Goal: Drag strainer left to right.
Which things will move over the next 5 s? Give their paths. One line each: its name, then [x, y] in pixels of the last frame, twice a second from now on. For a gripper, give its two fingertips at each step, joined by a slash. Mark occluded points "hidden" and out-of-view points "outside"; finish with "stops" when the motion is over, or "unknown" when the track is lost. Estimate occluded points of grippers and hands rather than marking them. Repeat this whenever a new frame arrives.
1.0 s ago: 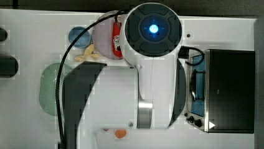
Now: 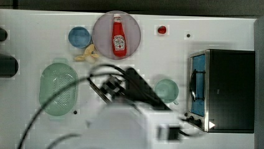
green oval strainer: [59, 89] [59, 89] [59, 89] [59, 89] [64, 90] [65, 91] [72, 90] [96, 89] [114, 84] [126, 85] [138, 86]
gripper: [141, 112]/[119, 87] [80, 105]/[66, 86] [52, 107]/[44, 88] [57, 102]/[55, 84] [78, 99]/[78, 83] [77, 97]/[77, 80] [86, 99]/[87, 82] [107, 97]/[108, 81] [125, 93]/[127, 77] [140, 95]/[141, 78] [151, 96]/[151, 80]

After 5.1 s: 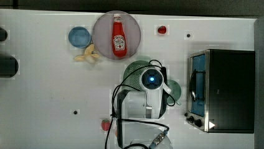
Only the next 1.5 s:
gripper: [151, 94]/[149, 78] [152, 94]/[143, 78] [156, 94]/[142, 74] [151, 112]/[130, 87]

